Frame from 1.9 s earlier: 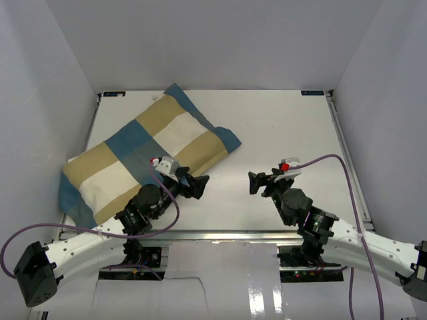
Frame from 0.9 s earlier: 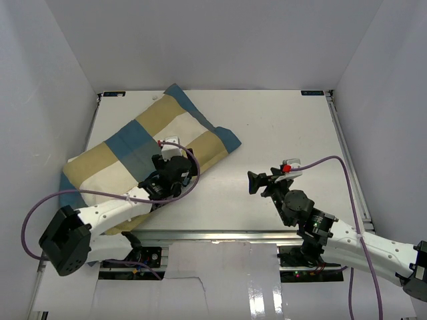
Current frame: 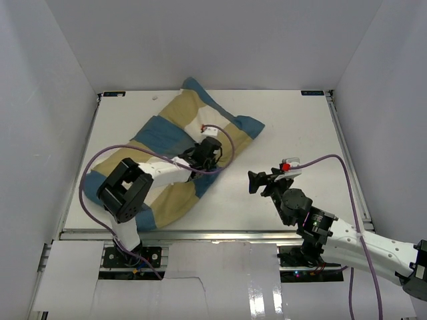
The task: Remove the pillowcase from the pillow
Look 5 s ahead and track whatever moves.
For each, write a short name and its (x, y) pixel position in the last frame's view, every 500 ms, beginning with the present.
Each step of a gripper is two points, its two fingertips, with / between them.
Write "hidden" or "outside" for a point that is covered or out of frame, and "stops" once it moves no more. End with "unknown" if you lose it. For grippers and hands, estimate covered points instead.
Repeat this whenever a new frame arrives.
checked blue, tan and cream pillowcase: (175, 156) (205, 162) (222, 165) (223, 163) (229, 156) (230, 155) stops
robot's left gripper: (209, 159)/(211, 159) (229, 177)/(247, 186) (189, 179)/(211, 178) (172, 193)/(191, 187) (171, 182)/(191, 176) (157, 202)/(173, 191) (160, 199)/(175, 190) (167, 190)/(167, 190) (171, 170)/(171, 170) (173, 173)/(173, 173) (172, 168)/(172, 168)
robot's right gripper: (249, 171)/(271, 168) (253, 173)/(274, 174) (258, 185)/(277, 188) (252, 201)/(271, 204) (254, 200)/(271, 205) (260, 191)/(275, 199) (277, 182)/(291, 194) (282, 180)/(292, 192) (278, 183)/(290, 196) (287, 190)/(287, 190) (281, 178)/(284, 181)

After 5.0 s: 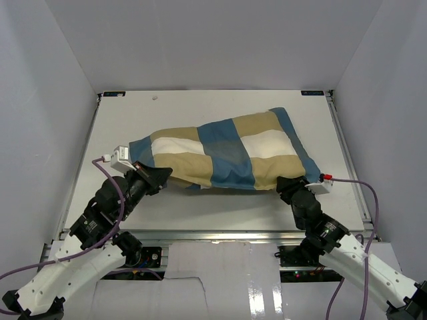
checked blue, tan and cream pillowcase: (229, 153) (228, 153) (230, 157) (237, 166) (240, 177) (237, 177) (237, 177) (237, 176) stops
robot's left gripper: (172, 168)/(172, 168) (172, 168)/(172, 168) (174, 171)/(174, 171) (179, 145)/(179, 145) (183, 127)/(185, 126) (168, 142)/(188, 136) (173, 191)/(186, 187) (180, 187)/(181, 187) (169, 181)/(176, 178) (186, 180)/(203, 179) (201, 188)/(217, 189)
robot's right gripper: (279, 177)/(283, 182) (270, 187)/(280, 196) (284, 184)/(284, 184) (319, 146)/(319, 146) (288, 124)/(290, 124) (250, 119)/(267, 118) (209, 181)/(226, 173) (217, 181)/(231, 178) (243, 180)/(244, 180) (236, 182)/(237, 182) (237, 184)/(237, 184)

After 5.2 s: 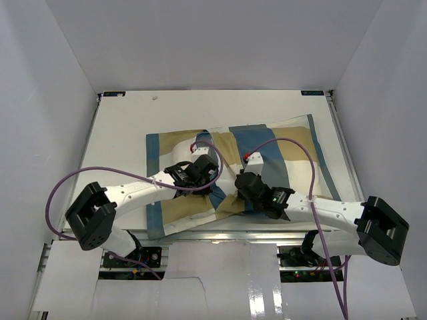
checked blue, tan and cream pillowcase: (240, 175) (235, 173) (233, 174) (231, 175) (231, 175) (235, 170) (246, 173) (245, 173) (242, 173) (239, 172) (238, 171)
white pillow with yellow edge: (240, 173) (238, 173) (236, 174) (236, 174) (235, 174) (239, 171) (249, 173) (247, 174) (244, 173) stops
robot's left gripper: (207, 189)/(207, 189) (192, 182)/(192, 182) (183, 195)/(183, 195) (184, 194)/(184, 194) (182, 194)/(182, 194) (179, 190)/(179, 190) (186, 196)/(186, 196) (188, 203)/(188, 203) (189, 203)/(189, 203) (187, 203)/(187, 203) (188, 199)/(188, 199)
robot's right gripper: (239, 184)/(239, 184) (242, 182)/(242, 182) (232, 183)/(239, 181) (199, 184)/(211, 174) (196, 193)/(207, 185) (224, 178)/(224, 178) (244, 175)/(244, 175) (217, 188)/(228, 181) (197, 201)/(212, 189) (195, 195)/(205, 189) (209, 183)/(210, 182)

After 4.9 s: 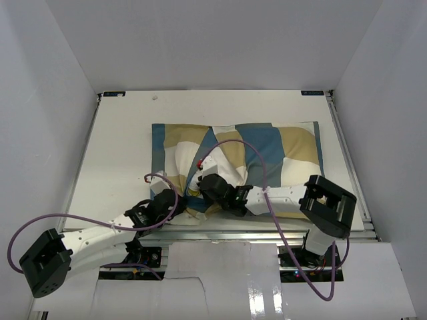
checked blue, tan and cream pillowcase: (237, 171) (241, 169) (241, 171) (247, 175) (255, 180) (254, 180) (259, 184) (259, 185) (260, 183) (257, 171) (259, 171)
white pillow with yellow edge: (241, 171) (249, 170) (252, 173) (259, 175) (267, 178) (266, 177) (274, 178) (273, 178) (273, 177) (262, 173) (260, 173)
robot's left gripper: (186, 201)/(186, 201) (190, 198)/(190, 198) (191, 193)/(191, 193) (192, 190)/(192, 190) (185, 187)/(201, 184) (193, 185)/(193, 185) (179, 159)/(179, 159) (205, 187)/(219, 188) (201, 181)/(201, 181) (183, 152)/(183, 152) (187, 157)/(190, 155)
robot's right gripper: (202, 188)/(203, 188) (220, 178)/(221, 177) (230, 185)/(231, 184) (237, 193)/(237, 192) (234, 205)/(234, 205) (233, 203)/(234, 202) (251, 203)/(251, 202) (246, 202)/(247, 202) (250, 200)/(251, 200) (265, 193)/(265, 192) (269, 194)/(270, 193)

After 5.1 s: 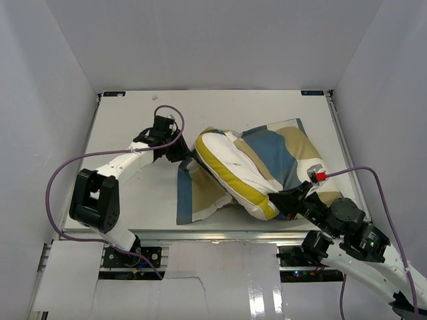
checked blue, tan and cream pillowcase: (260, 171) (267, 171) (261, 169) (257, 171) (254, 172) (251, 172) (251, 168) (250, 160) (249, 161) (247, 157) (245, 154)
white pillow with yellow edge: (260, 173) (262, 173) (258, 172) (255, 174) (252, 175) (248, 175) (239, 168) (228, 161) (228, 164) (228, 157) (228, 145)
robot's left gripper: (185, 157)/(191, 154) (183, 172)/(196, 167) (191, 187)/(204, 181) (204, 182)/(204, 182) (200, 185)/(200, 185) (200, 185)/(200, 185) (186, 173)/(186, 173) (176, 171)/(176, 171) (180, 173)/(180, 173) (184, 171)/(184, 171) (186, 145)/(186, 145)
robot's right gripper: (267, 193)/(268, 193) (235, 194)/(236, 193) (222, 196)/(223, 195) (220, 201)/(232, 189) (219, 152)/(239, 145) (212, 147)/(227, 140) (236, 122)/(236, 122) (227, 119)/(239, 117) (225, 150)/(238, 145) (231, 185)/(242, 181) (261, 167)/(261, 167)

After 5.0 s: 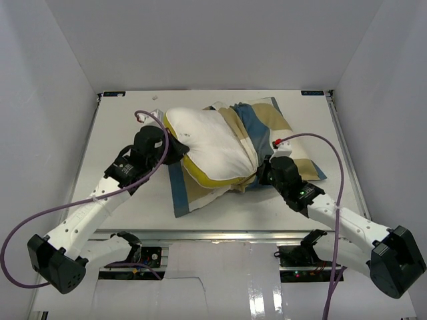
checked blue, tan and cream pillowcase: (246, 154) (240, 153) (240, 153) (239, 154) (242, 157) (256, 162) (258, 165) (254, 164) (252, 162) (247, 161) (251, 158)
white pillow with yellow edge: (229, 146) (223, 145) (221, 160) (219, 165) (218, 165) (214, 167) (211, 170) (212, 171) (214, 163) (216, 143) (213, 166)
robot's left gripper: (187, 148)/(187, 148) (177, 134)/(177, 134) (182, 184)/(182, 184) (182, 187)/(182, 187) (183, 188)/(183, 188) (166, 177)/(166, 177) (162, 179)/(162, 179) (166, 184)/(166, 184) (172, 182)/(172, 182) (173, 138)/(173, 138) (171, 172)/(171, 172)
robot's right gripper: (257, 169)/(258, 169) (298, 173)/(298, 173) (267, 155)/(284, 154) (211, 144)/(225, 132) (203, 135)/(214, 127) (237, 115)/(238, 115) (240, 120)/(255, 120) (232, 126)/(250, 122) (238, 188)/(248, 185) (283, 163)/(283, 163) (277, 164)/(290, 166)

